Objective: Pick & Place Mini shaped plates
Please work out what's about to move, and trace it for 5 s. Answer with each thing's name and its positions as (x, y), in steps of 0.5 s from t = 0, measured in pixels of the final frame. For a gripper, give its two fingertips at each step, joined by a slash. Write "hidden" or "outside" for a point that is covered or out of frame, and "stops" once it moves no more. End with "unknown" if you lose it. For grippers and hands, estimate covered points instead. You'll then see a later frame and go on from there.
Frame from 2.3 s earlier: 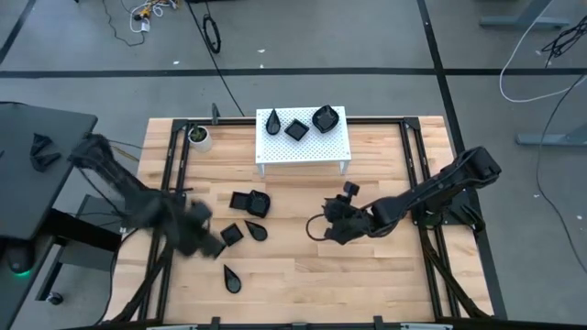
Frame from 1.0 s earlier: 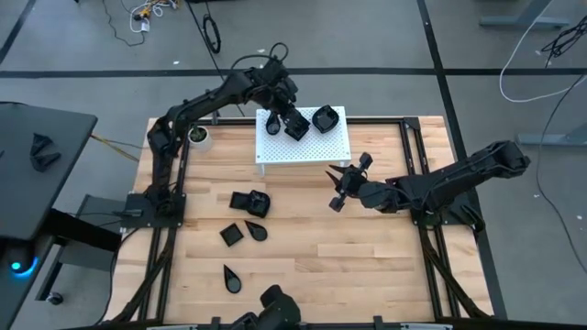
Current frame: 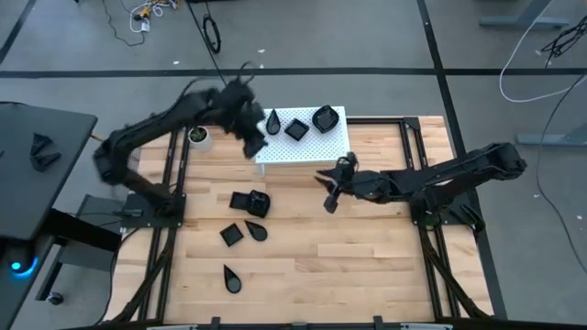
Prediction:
black teardrop mini plate: (257, 231) (257, 231) (258, 233) (259, 234) (262, 214) (268, 159) (273, 115) (273, 118) (272, 121) stops
robot's left gripper: (265, 139)/(268, 145) (237, 182)/(241, 188) (232, 197)/(236, 203) (236, 199)/(239, 206) (236, 197)/(239, 203) (237, 190)/(241, 196) (237, 186)/(241, 192) (237, 184)/(241, 190) (237, 184)/(241, 190) (245, 147)/(246, 148) (268, 124)/(268, 124)
robot's right gripper: (315, 176)/(318, 171) (272, 216)/(273, 208) (263, 225)/(266, 216) (261, 231)/(262, 226) (258, 221)/(258, 221) (269, 132)/(269, 132) (281, 117)/(281, 117) (279, 116)/(280, 116) (270, 116)/(279, 112) (302, 152)/(308, 145) (312, 181)/(315, 177)

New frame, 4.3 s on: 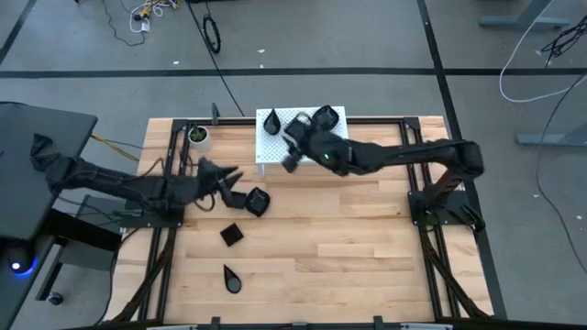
robot's left gripper: (239, 166)/(243, 172) (259, 128)/(259, 129) (272, 121)/(273, 121) (264, 126)/(264, 126) (268, 123)/(268, 123) (241, 159)/(241, 160) (219, 196)/(220, 196) (228, 204)/(228, 204) stops
robot's right gripper: (280, 135)/(288, 127) (312, 176)/(316, 171) (311, 183)/(315, 178) (311, 183)/(314, 178) (310, 183)/(313, 178) (307, 187)/(310, 182) (267, 214)/(270, 208) (263, 202)/(271, 195) (264, 201)/(268, 197) (261, 206)/(266, 202) (269, 206)/(277, 200)

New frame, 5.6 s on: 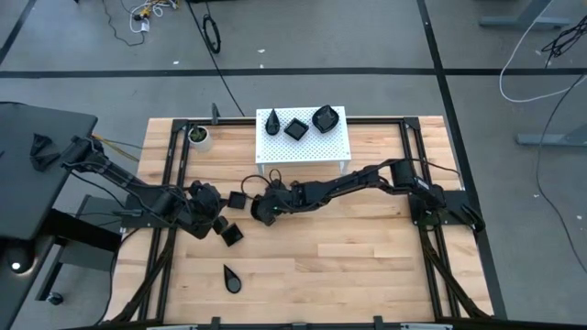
black rounded mini dish: (263, 208) (289, 174) (323, 119) stops
black square mini plate: (232, 235) (232, 235) (232, 235) (232, 235) (232, 235) (232, 235) (232, 235) (233, 236) (233, 237) (234, 238) (246, 234)
robot's left gripper: (230, 201)/(230, 202) (230, 200)/(230, 200) (231, 199)/(231, 200) (231, 199)/(232, 200) (232, 200)/(232, 201) (223, 223)/(226, 228) (226, 227)/(230, 232) (228, 229)/(228, 229) (228, 227)/(230, 233) (228, 232)/(229, 234) (240, 232)/(240, 232)
robot's right gripper: (269, 203)/(271, 202) (298, 158)/(298, 158) (333, 115)/(333, 115) (332, 109)/(339, 109) (307, 155)/(314, 147) (292, 180)/(297, 171) (292, 180)/(297, 171) (292, 185)/(296, 175) (292, 186)/(296, 177) (292, 186)/(296, 177) (296, 191)/(300, 182)

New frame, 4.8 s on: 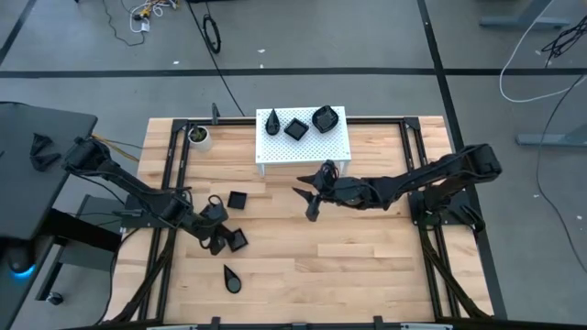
black square mini plate: (237, 240) (264, 221) (279, 209) (280, 208) (284, 202) (293, 139) (296, 125) stops
robot's left gripper: (233, 235)/(233, 235) (260, 215)/(260, 215) (274, 204)/(274, 204) (275, 203)/(275, 204) (278, 196)/(280, 203) (274, 199)/(277, 209) (274, 202)/(276, 211) (270, 206)/(272, 215) (232, 199)/(239, 206) (227, 200)/(234, 204) (235, 200)/(235, 200)
robot's right gripper: (292, 188)/(297, 178) (300, 209)/(304, 199) (285, 211)/(290, 199) (282, 204)/(285, 198) (285, 200)/(285, 199) (298, 129)/(298, 129) (299, 120)/(301, 118) (295, 122)/(300, 116) (300, 119)/(303, 116) (287, 154)/(288, 153) (298, 177)/(299, 177)

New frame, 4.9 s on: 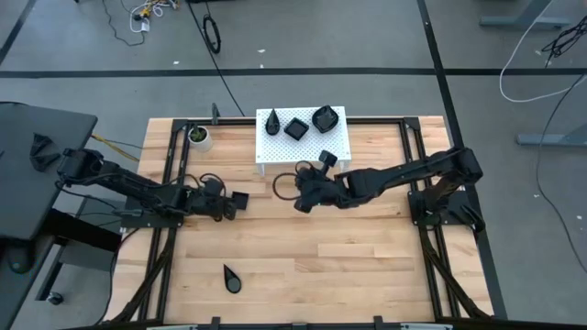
black square mini plate: (239, 201) (256, 205) (261, 205) (263, 204) (282, 161) (296, 127) stops
robot's left gripper: (232, 199)/(235, 201) (256, 202)/(256, 202) (257, 199)/(257, 199) (258, 198)/(258, 198) (260, 193)/(261, 200) (259, 195)/(260, 203) (259, 194)/(260, 202) (257, 221)/(256, 229) (220, 264)/(221, 268) (220, 278)/(226, 283) (231, 275)/(233, 277)
robot's right gripper: (299, 172)/(299, 172) (276, 203)/(278, 197) (263, 206)/(268, 194) (264, 199)/(265, 197) (284, 176)/(284, 176) (303, 117)/(304, 116) (299, 119)/(301, 117) (284, 150)/(286, 140) (282, 208)/(283, 197) (281, 207)/(282, 199) (283, 213)/(284, 207)

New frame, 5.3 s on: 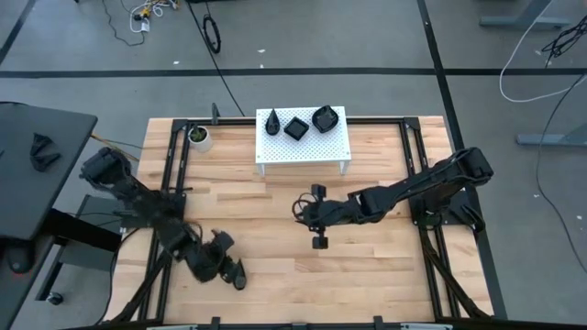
black teardrop mini plate: (239, 276) (269, 169) (270, 152) (271, 136) (272, 123) stops
robot's left gripper: (239, 269)/(239, 269) (267, 163)/(267, 164) (272, 112)/(272, 112) (270, 114)/(270, 115) (265, 110)/(269, 114) (271, 153)/(272, 156) (261, 166)/(261, 169) (251, 159)/(252, 161) (240, 160)/(240, 161) (224, 162)/(224, 162) (223, 175)/(223, 175)
robot's right gripper: (295, 221)/(295, 215) (304, 216)/(305, 212) (298, 195)/(299, 191) (298, 182)/(300, 177) (298, 182)/(300, 178) (325, 180)/(326, 175) (356, 176)/(356, 175) (358, 175)/(358, 174) (362, 183)/(362, 183) stops

